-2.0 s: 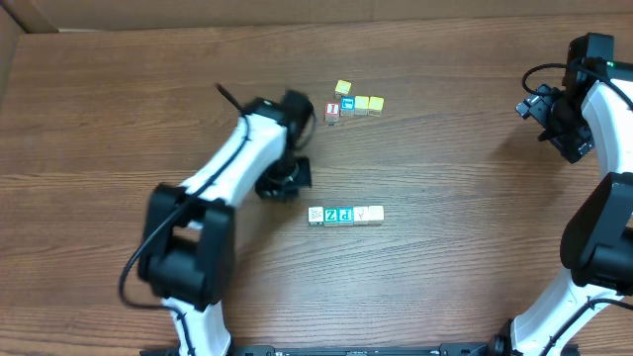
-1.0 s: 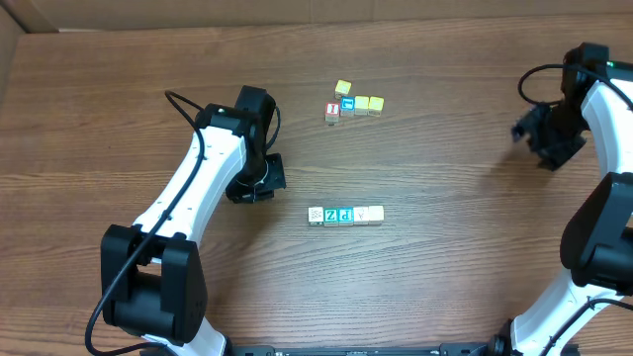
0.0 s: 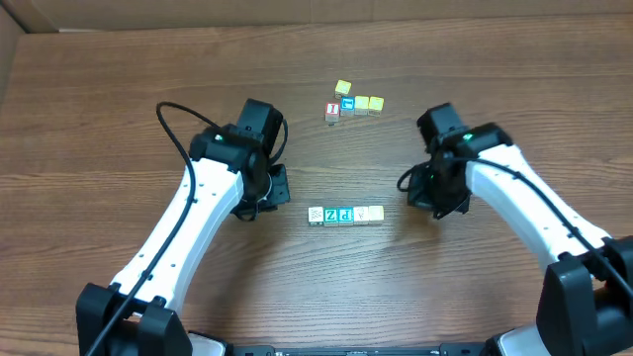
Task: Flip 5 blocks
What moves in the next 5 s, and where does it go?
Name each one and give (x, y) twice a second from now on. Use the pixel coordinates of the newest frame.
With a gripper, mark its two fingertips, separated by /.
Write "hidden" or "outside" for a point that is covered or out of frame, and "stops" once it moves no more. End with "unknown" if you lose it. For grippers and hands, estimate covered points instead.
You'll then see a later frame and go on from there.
robot's left gripper: (269, 204)/(269, 204) (272, 209)/(272, 209) (288, 211)/(289, 211) (288, 215)/(288, 215) (288, 212)/(288, 212) (288, 214)/(288, 214) (294, 216)/(295, 216) stops
robot's right gripper: (424, 205)/(424, 205) (412, 197)/(412, 197) (413, 210)/(413, 210) (404, 213)/(404, 213) (400, 210)/(400, 210) (398, 209)/(398, 209) (396, 211)/(396, 211) (386, 212)/(386, 212) stops

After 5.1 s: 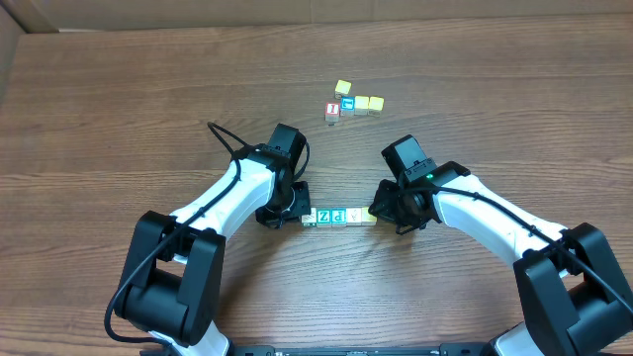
robot's left gripper: (293, 219)/(294, 219) (293, 219)/(293, 219) (293, 219)/(293, 219) (294, 218)/(294, 218) (291, 223)/(291, 223) (295, 185)/(295, 185) (300, 187)/(300, 187) (301, 190)/(301, 190) (306, 187)/(306, 187) (307, 195)/(307, 195) (306, 199)/(306, 199)

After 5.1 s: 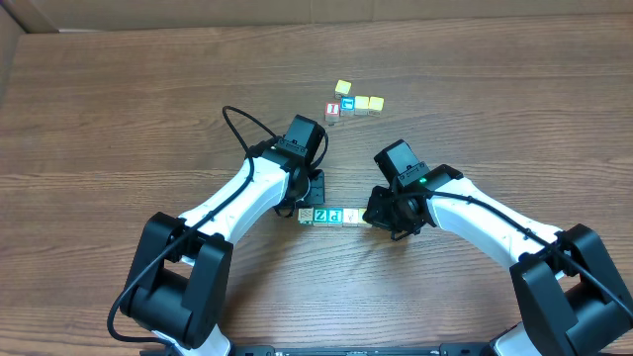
robot's left gripper: (306, 200)/(306, 200) (307, 203)/(307, 203) (307, 205)/(307, 205) (302, 185)/(302, 185) (285, 203)/(285, 203) (286, 210)/(286, 210) (288, 215)/(288, 215) (292, 213)/(292, 213) (295, 215)/(295, 215) stops

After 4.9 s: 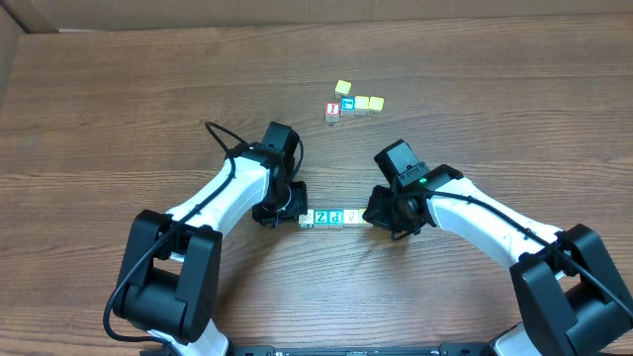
white patterned block: (307, 219) (305, 218) (305, 213) (304, 210) (305, 206) (304, 201) (304, 197) (305, 198) (303, 195) stops
green Z block: (321, 219) (319, 219) (319, 214) (319, 210) (319, 208) (317, 207) (314, 206) stops
blue P block: (336, 219) (334, 219) (334, 215) (333, 211) (334, 210) (329, 213) (324, 216) stops
white picture block: (351, 219) (349, 219) (349, 216) (348, 212) (348, 213) (343, 219) (335, 225) (335, 228) stops
pale yellow block: (366, 218) (365, 219) (364, 217) (363, 212) (363, 216) (357, 226) (347, 235) (346, 240) stops
robot's left gripper: (293, 219)/(293, 219) (293, 218)/(293, 218) (294, 212)/(294, 212) (292, 211)/(292, 211) (294, 205)/(294, 205) (293, 197)/(293, 197) (293, 187)/(293, 187) (296, 188)/(296, 188) (295, 191)/(295, 191) (292, 174)/(292, 174) (283, 181)/(283, 181)
robot's right gripper: (377, 221)/(377, 221) (376, 222)/(376, 222) (375, 220)/(375, 220) (374, 215)/(374, 215) (375, 218)/(375, 218) (366, 231)/(366, 231) (354, 243)/(354, 243) (352, 247)/(352, 247) (350, 252)/(350, 252) (350, 248)/(350, 248) (358, 248)/(358, 248)

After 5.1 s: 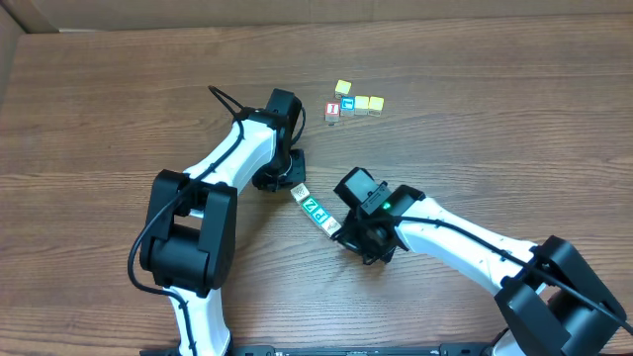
green Z block: (311, 206) (310, 206) (310, 206) (310, 206) (308, 205) (306, 205) (302, 205) stops
blue P block: (319, 217) (318, 217) (318, 217) (318, 217) (317, 216) (314, 216) (308, 218) (302, 219) stops
white picture block: (330, 227) (329, 227) (329, 227) (329, 227) (327, 227) (323, 227) (314, 230) (307, 232) stops
pale yellow block: (341, 238) (340, 238) (340, 238) (339, 238) (337, 239) (332, 240) (320, 244) (311, 247) (307, 249) stops
robot's left gripper: (286, 186)/(286, 186) (289, 191)/(289, 191) (289, 190)/(289, 190) (289, 190)/(289, 190) (290, 189)/(290, 189) (291, 185)/(291, 185) (291, 182)/(291, 182) (291, 182)/(291, 182) (291, 183)/(291, 183) (289, 158)/(289, 158) (273, 169)/(273, 169)
robot's right gripper: (356, 248)/(356, 248) (348, 248)/(348, 248) (351, 250)/(351, 250) (350, 251)/(350, 251) (346, 250)/(346, 250) (339, 251)/(339, 251) (324, 256)/(324, 256) (311, 259)/(313, 260) (304, 259)/(304, 259) (303, 244)/(307, 246) (390, 185)/(399, 188)

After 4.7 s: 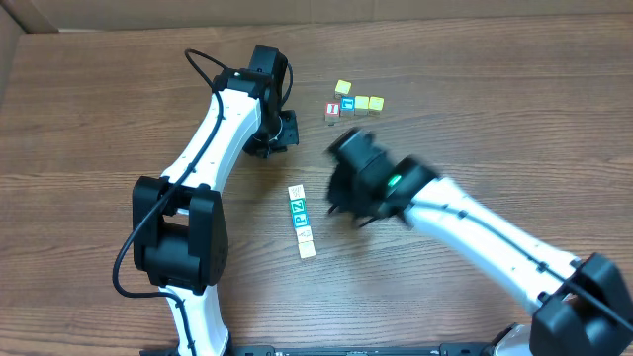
robot's left gripper: (282, 148)/(282, 148) (269, 184)/(269, 184) (277, 168)/(277, 168) (294, 163)/(294, 163) (208, 168)/(208, 168) (184, 176)/(204, 159) (177, 183)/(212, 153) stops
robot's right gripper: (330, 203)/(334, 204) (403, 183)/(417, 188) (447, 168)/(463, 175) (452, 155)/(458, 158) (349, 173)/(349, 173) (352, 168)/(352, 168) (353, 165)/(353, 165) (342, 164)/(342, 164) (342, 164)/(342, 164) (342, 168)/(342, 168) (343, 169)/(343, 169)

